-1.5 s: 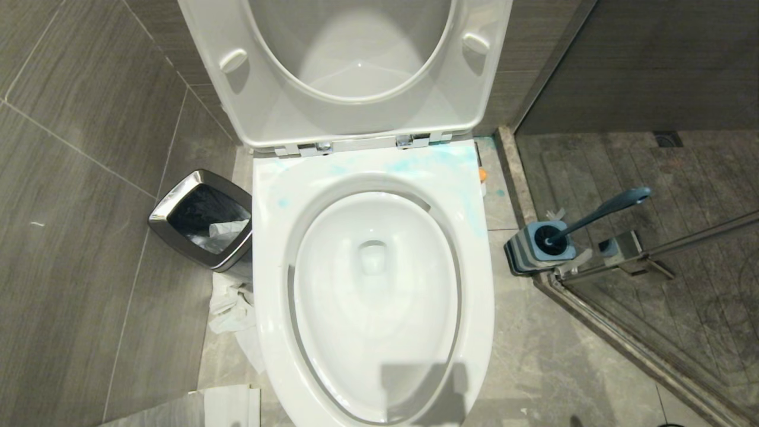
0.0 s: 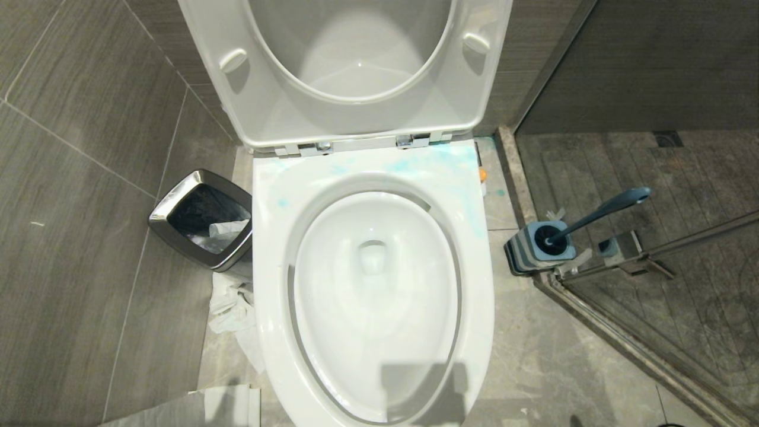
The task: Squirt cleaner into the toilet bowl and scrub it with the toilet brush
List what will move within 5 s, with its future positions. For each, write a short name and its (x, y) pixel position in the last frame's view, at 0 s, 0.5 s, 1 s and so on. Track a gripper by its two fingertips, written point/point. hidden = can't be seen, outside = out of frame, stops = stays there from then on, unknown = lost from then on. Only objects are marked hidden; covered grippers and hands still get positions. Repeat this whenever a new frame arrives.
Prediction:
robot's left gripper: outside outside outside outside outside outside outside outside outside outside (218, 76)/(219, 74)

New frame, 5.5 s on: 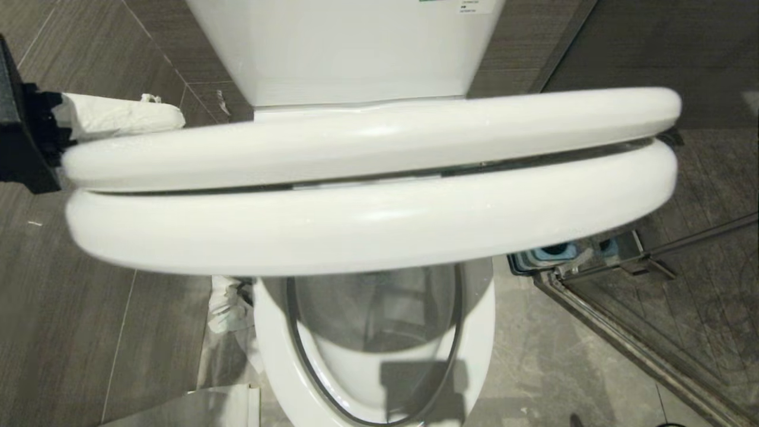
white toilet lid with seat: (370, 180) (380, 255) (382, 275) (382, 281) (382, 284) (381, 281) (377, 279) stops
robot's left gripper: (193, 124)/(194, 123) (200, 173)/(201, 172) (237, 228)/(237, 227) (247, 265)/(248, 264) (254, 284)/(255, 284) (282, 300)/(283, 300) (304, 315)/(305, 314) (314, 325)/(315, 325) (313, 336)/(314, 336) (312, 339)/(313, 339) (307, 333)/(309, 333)

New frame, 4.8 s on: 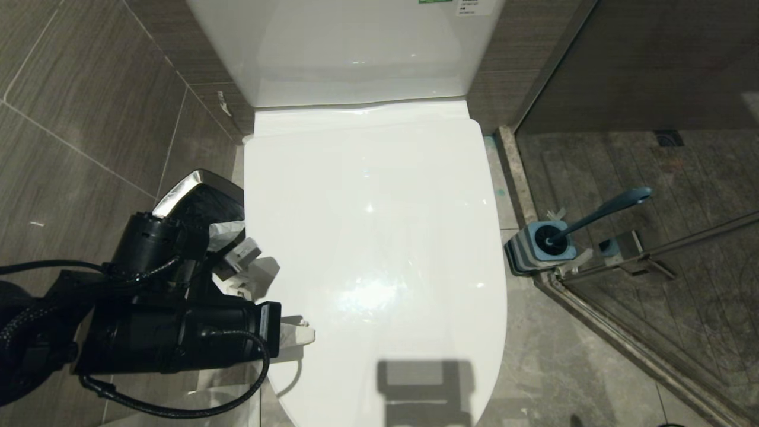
robot's left gripper: (312, 339)/(313, 339) (298, 276)/(299, 276) (261, 185)/(262, 185) (241, 141)/(243, 142) (215, 120)/(216, 120) (200, 148)/(201, 148) (203, 163)/(204, 162) (193, 187)/(193, 186) (196, 230)/(196, 229) (203, 267)/(202, 255) (211, 314)/(206, 317)

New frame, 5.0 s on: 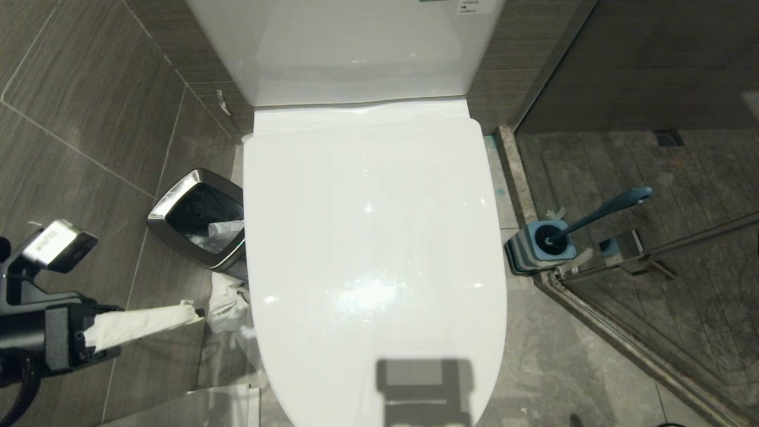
robot's left gripper: (211, 314)/(206, 317) (230, 332)/(234, 337) (244, 327)/(253, 328) (254, 322)/(265, 322) (261, 321)/(272, 319) (268, 327)/(279, 327) (274, 327)/(286, 328) (285, 325)/(294, 321) (288, 316)/(284, 310) (281, 315)/(269, 312) (268, 313)/(243, 325)

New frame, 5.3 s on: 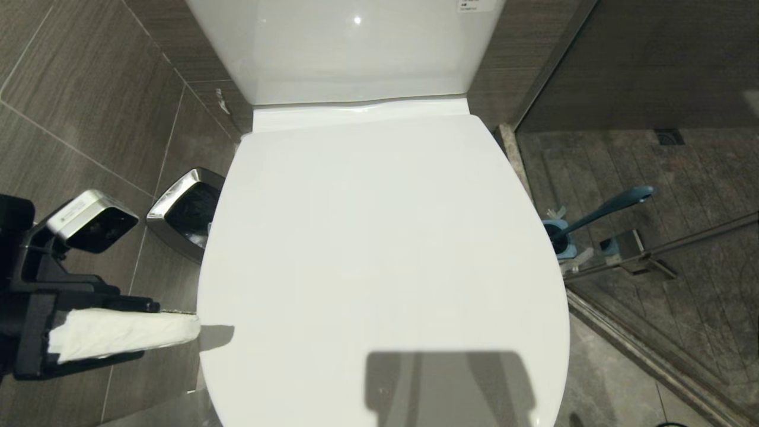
white toilet lid with seat: (381, 286) (381, 286) (382, 284) (381, 276) (369, 160) (359, 67) (354, 64) (350, 60) stops
robot's left gripper: (252, 324)/(211, 339) (230, 330)/(162, 362) (229, 320)/(149, 354) (226, 246)/(143, 210) (216, 206)/(131, 142) (191, 125)/outside (170, 88)/outside outside outside outside outside

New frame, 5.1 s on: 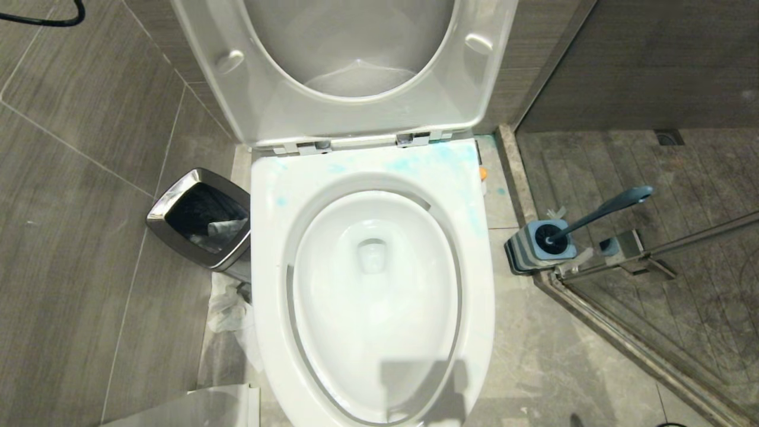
robot's left gripper: outside outside outside outside (104, 117)/outside outside outside outside outside outside outside

